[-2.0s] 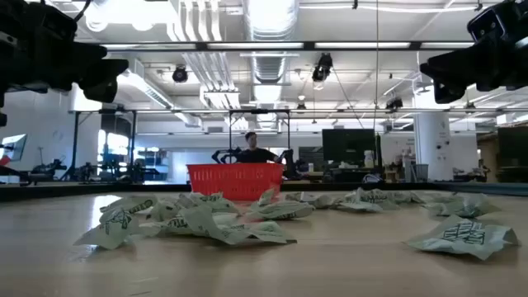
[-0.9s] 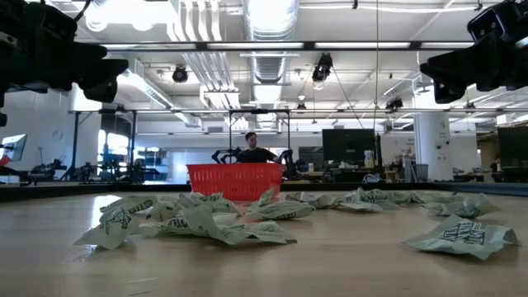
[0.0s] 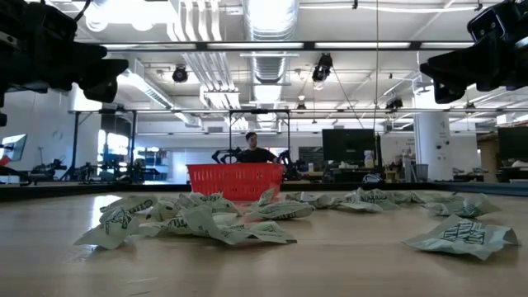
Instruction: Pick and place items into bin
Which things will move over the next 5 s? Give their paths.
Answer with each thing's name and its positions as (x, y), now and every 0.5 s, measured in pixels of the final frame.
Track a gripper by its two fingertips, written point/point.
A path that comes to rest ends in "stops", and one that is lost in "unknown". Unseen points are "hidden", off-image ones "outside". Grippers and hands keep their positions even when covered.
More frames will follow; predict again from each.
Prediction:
robot's left gripper: (126, 77)/(109, 67) (126, 77)/(108, 67) (126, 77)/(109, 67) (126, 77)/(109, 67) (126, 77)/(109, 67) (122, 13)/outside (118, 1)/outside (137, 31)/(124, 19) (152, 69)/(140, 60) stops
robot's right gripper: (426, 65)/(421, 68) (426, 65)/(421, 68) (426, 65)/(421, 68) (426, 65)/(421, 68) (426, 63)/(421, 66) (434, 2)/(428, 9) (426, 14)/(421, 19) (400, 102)/(400, 104) (433, 145)/(433, 145) (438, 173)/(436, 174) (433, 189)/(436, 189)

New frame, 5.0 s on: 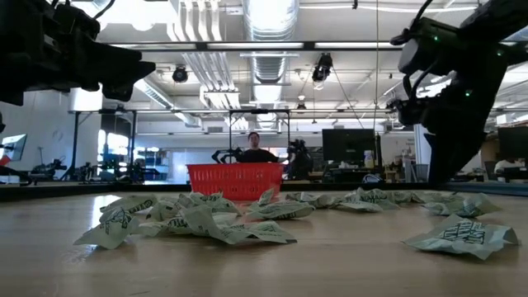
crumpled pale green packet: (437, 199) (437, 199) (437, 199) (402, 160) (358, 112) (314, 64) (301, 75) (263, 134) (257, 146) hidden hidden
robot's left gripper: (154, 70)/(143, 61) (155, 71)/(144, 63) (155, 71)/(144, 63) (155, 72)/(145, 63) (155, 72)/(145, 63) (155, 72)/(145, 63) (155, 71)/(145, 62) (156, 68)/(146, 59) (160, 80)/(151, 72) (167, 91)/(159, 83) (191, 122)/(178, 113)
robot's right gripper: (433, 189)/(436, 189) (426, 196)/(431, 197) (433, 201)/(435, 202) (431, 197)/(431, 197) (407, 158)/(407, 158) (312, 63)/(312, 63) (300, 78)/(300, 78) (266, 133)/(266, 133) (261, 142)/(261, 141) (259, 134)/(262, 131) (328, 114)/(327, 115)

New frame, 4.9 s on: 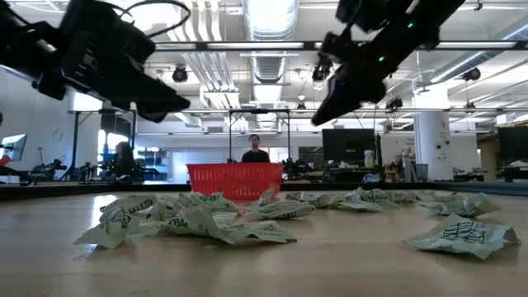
crumpled pale green packet: (130, 205) (130, 205) (130, 204) (132, 202) (131, 203) (156, 153) (222, 93) (229, 126) (233, 146) hidden hidden
robot's left gripper: (189, 108)/(178, 99) (161, 159)/(149, 145) (151, 183)/(140, 177) (145, 210)/(134, 209) (141, 204)/(139, 204) (167, 148)/(167, 148) (225, 93)/(225, 93) (231, 141)/(231, 142) (239, 139)/(239, 139) (238, 136)/(239, 142) (231, 140)/(231, 147)
robot's right gripper: (316, 123)/(315, 122) (346, 106)/(344, 107) (346, 108)/(345, 108) (346, 108)/(345, 109) (348, 110)/(346, 111) (348, 110)/(346, 111) (348, 111)/(347, 112) (348, 111)/(347, 112) (353, 119)/(351, 119) (358, 126)/(356, 126) (379, 148)/(379, 148)

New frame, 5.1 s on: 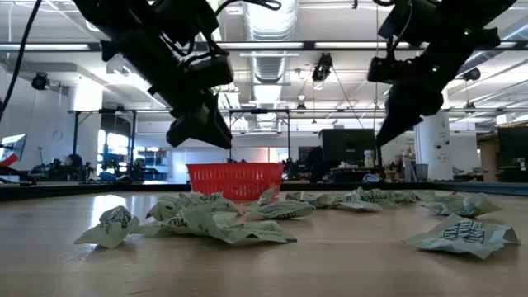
crumpled pale green packet: (361, 196) (361, 196) (361, 196) (360, 196) (360, 196) (355, 192) (332, 171) (303, 144) (278, 131) (264, 136) hidden
robot's left gripper: (229, 138)/(229, 145) (223, 125)/(223, 131) stops
robot's right gripper: (374, 145)/(374, 145) (352, 168)/(354, 167) (349, 188)/(356, 187) (353, 192)/(359, 191) (357, 203)/(363, 202) (358, 198)/(359, 198) (337, 179)/(337, 179) (299, 139)/(299, 139) (285, 124)/(285, 124) (266, 144)/(266, 144) (263, 139)/(266, 139)

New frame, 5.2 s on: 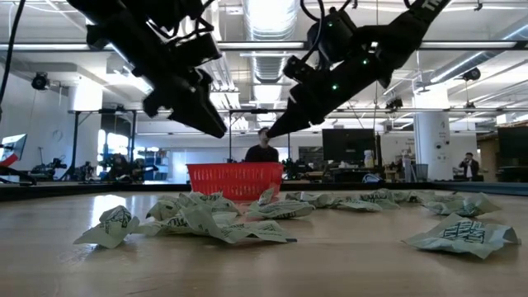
crumpled pale green packet: (181, 203) (181, 203) (181, 203) (181, 203) (181, 203) (183, 206) (183, 197) (188, 157) (205, 139) (229, 137) (237, 142)
robot's left gripper: (225, 132)/(222, 135) (204, 145)/(197, 143) (179, 184)/(173, 184) (179, 196)/(172, 196) (182, 197)/(175, 197) (180, 218)/(173, 219) (177, 211)/(177, 211) (175, 167)/(175, 167) (217, 117)/(217, 117) (227, 138)/(227, 138) (237, 148)/(237, 148)
robot's right gripper: (270, 136)/(272, 135) (298, 138)/(297, 137) (307, 148)/(306, 147) (307, 149)/(307, 148) (309, 150)/(309, 149) stops

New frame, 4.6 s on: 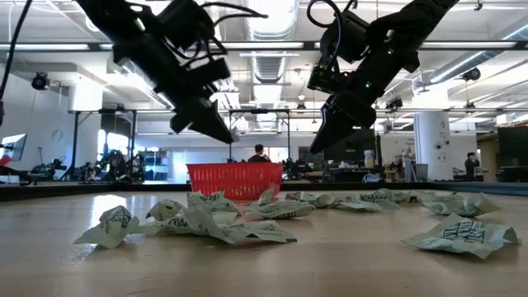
crumpled pale green packet: (300, 198) (300, 198) (300, 198) (300, 198) (300, 198) (300, 198) (300, 193) (304, 179) (290, 149) (265, 129) (254, 134)
robot's left gripper: (231, 142)/(231, 142) (236, 149)/(236, 149) (236, 144)/(236, 147) (219, 141)/(217, 144) (205, 119)/(200, 119) (201, 101)/(195, 100) (201, 102)/(195, 101) (199, 104)/(193, 103) (193, 109)/(187, 109) stops
robot's right gripper: (312, 153)/(312, 152) (312, 153)/(312, 152) (313, 153)/(313, 152) (316, 152)/(314, 154) (310, 174)/(306, 175) (310, 190)/(307, 190) (314, 201)/(312, 201) (315, 200)/(315, 200) (293, 155)/(293, 155) (268, 131)/(268, 131) (259, 150)/(259, 150)

